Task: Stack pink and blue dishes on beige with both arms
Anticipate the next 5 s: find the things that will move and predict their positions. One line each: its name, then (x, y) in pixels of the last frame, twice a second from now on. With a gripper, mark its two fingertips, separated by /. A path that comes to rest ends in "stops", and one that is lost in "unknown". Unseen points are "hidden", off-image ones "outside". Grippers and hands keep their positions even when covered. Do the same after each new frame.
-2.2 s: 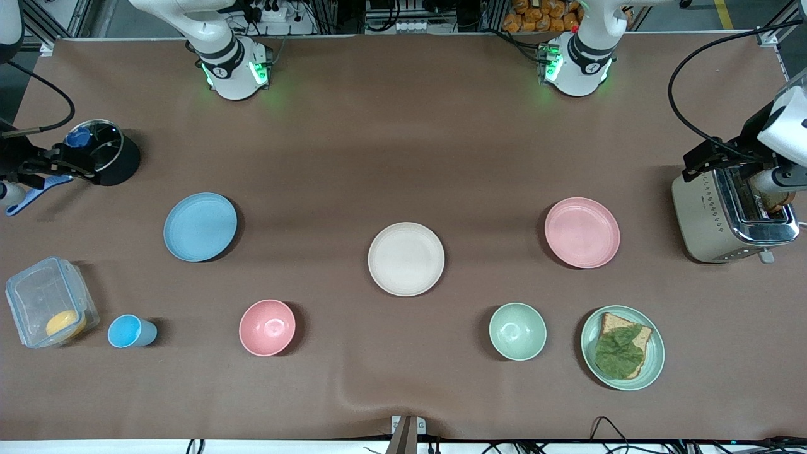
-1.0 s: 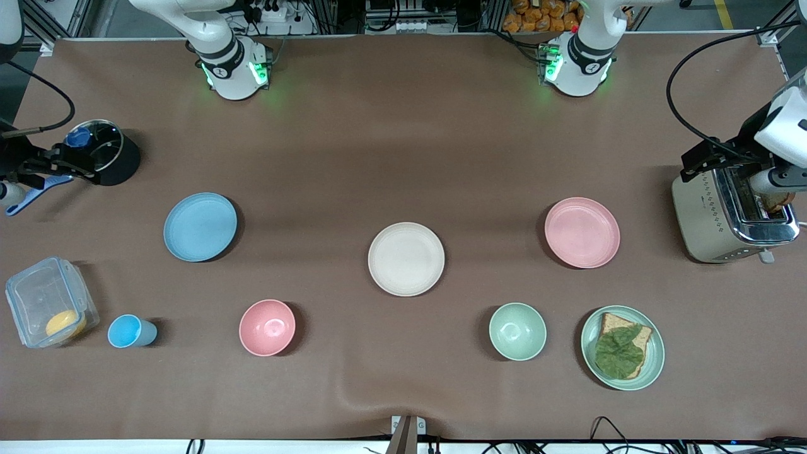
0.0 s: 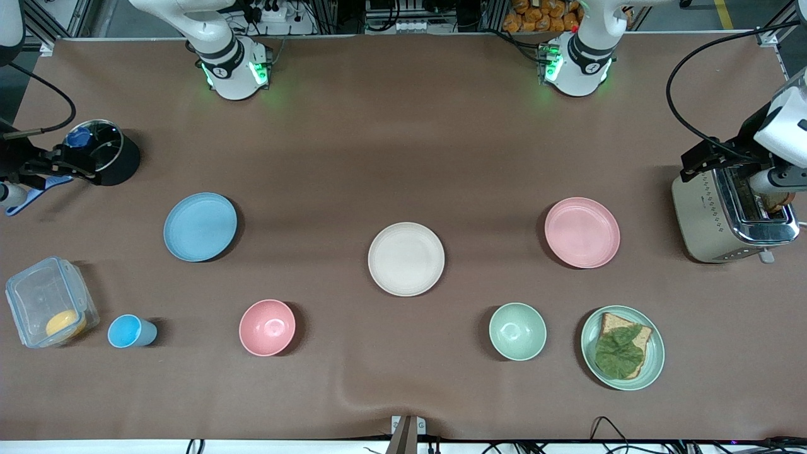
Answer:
pink plate: (583, 232) (583, 232) (583, 232) (583, 232) (583, 232) (583, 232) (583, 232) (582, 233) (577, 238) (579, 247) (501, 258)
robot's left gripper: (685, 178)/(737, 176) (685, 178)/(737, 176) (685, 178)/(737, 176) (671, 191)/(720, 189) (634, 236)/(676, 234) (611, 243)/(643, 240) (606, 235)/(631, 234) (604, 234)/(618, 234) (609, 236)/(610, 236) (619, 249)/(621, 249) (535, 260)/(536, 260)
robot's right gripper: (47, 185)/(98, 180) (47, 185)/(98, 180) (47, 185)/(99, 180) (48, 185)/(99, 180) (55, 189)/(105, 184) (58, 193)/(107, 189) (79, 225)/(121, 224) (110, 236)/(145, 231) (138, 240)/(164, 234) (160, 236)/(179, 232) (178, 232)/(179, 232)

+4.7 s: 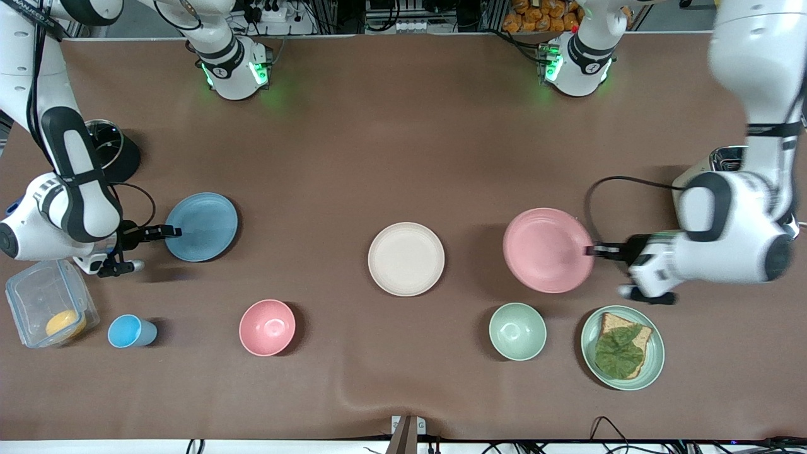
pink plate: (549, 250) (471, 263) (422, 265) (411, 263) (406, 260) (406, 259) (406, 259) (406, 259) (406, 259) (406, 259) hidden
blue plate: (200, 227) (211, 229) (205, 231) (204, 232) (210, 234) (272, 235) (348, 237) (391, 242) (399, 251) (403, 259) (404, 259)
robot's left gripper: (586, 251)/(587, 252) (508, 264)/(509, 264) (456, 263)/(458, 263) (444, 261)/(445, 261) (432, 262)/(451, 263) (484, 277)/(522, 280) (584, 293)/(625, 296) (637, 258)/(684, 261) (673, 200)/(724, 201) (667, 180)/(717, 181) (667, 181)/(717, 182)
robot's right gripper: (168, 234)/(180, 232) (179, 232)/(180, 231) (172, 235)/(172, 235) (171, 235)/(171, 235) (172, 237)/(172, 236) (223, 237)/(223, 237) (318, 232)/(319, 232) (362, 240)/(363, 240) (364, 248)/(365, 248) (363, 255)/(364, 255) (358, 256)/(379, 256)

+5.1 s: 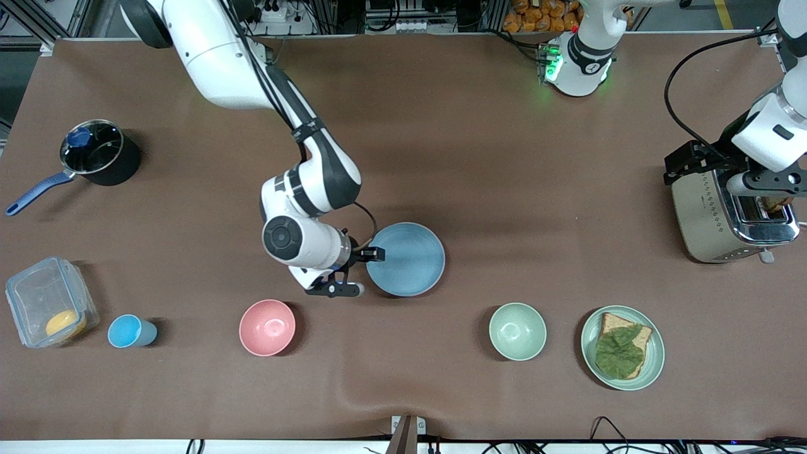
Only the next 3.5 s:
robot's right gripper: (351, 257)/(379, 257) (262, 262)/(298, 262) (165, 247)/(208, 247) (76, 228)/(123, 231) (31, 203)/(81, 201) (48, 189)/(98, 186) stops

